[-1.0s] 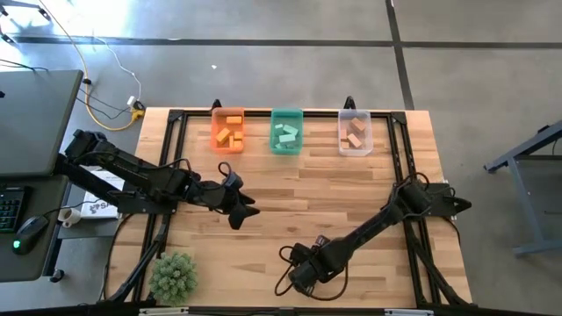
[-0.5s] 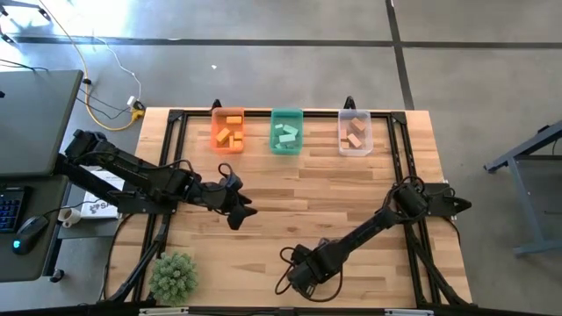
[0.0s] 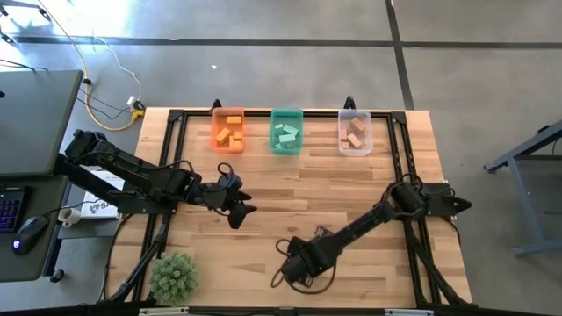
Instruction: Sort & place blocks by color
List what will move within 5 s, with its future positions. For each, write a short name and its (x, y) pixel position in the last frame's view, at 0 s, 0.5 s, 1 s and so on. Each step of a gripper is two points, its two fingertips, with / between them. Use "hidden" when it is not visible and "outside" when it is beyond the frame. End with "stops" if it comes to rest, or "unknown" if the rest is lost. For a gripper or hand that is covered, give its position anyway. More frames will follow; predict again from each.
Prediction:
robot's left gripper: (252, 199)/(256, 209) (249, 179)/(256, 189) (242, 143)/(250, 152) (233, 128)/(241, 137) (230, 117)/(238, 126) (228, 100)/(237, 108) (226, 98)/(236, 106) (222, 102)/(229, 111) (220, 114)/(225, 124) (220, 131)/(222, 143) (217, 142)/(219, 155)
robot's right gripper: (310, 262)/(313, 256) (300, 222)/(303, 216) (301, 184)/(303, 179) (312, 151)/(316, 146) (344, 133)/(348, 130) (346, 129)/(351, 128) (351, 129)/(356, 128) (348, 129)/(354, 128) (344, 132)/(351, 131) (338, 126)/(348, 126) (333, 118)/(344, 117)

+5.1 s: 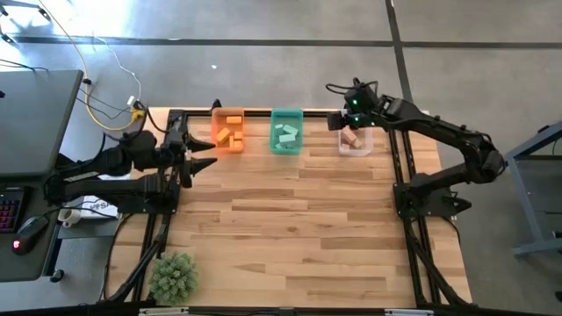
robot's left gripper: (216, 146)/(218, 158) (222, 157)/(223, 168) (225, 161)/(226, 171) stops
robot's right gripper: (331, 121)/(341, 120) (314, 137)/(323, 132) (317, 146)/(322, 136) (353, 155)/(356, 144) (352, 176)/(354, 166) stops

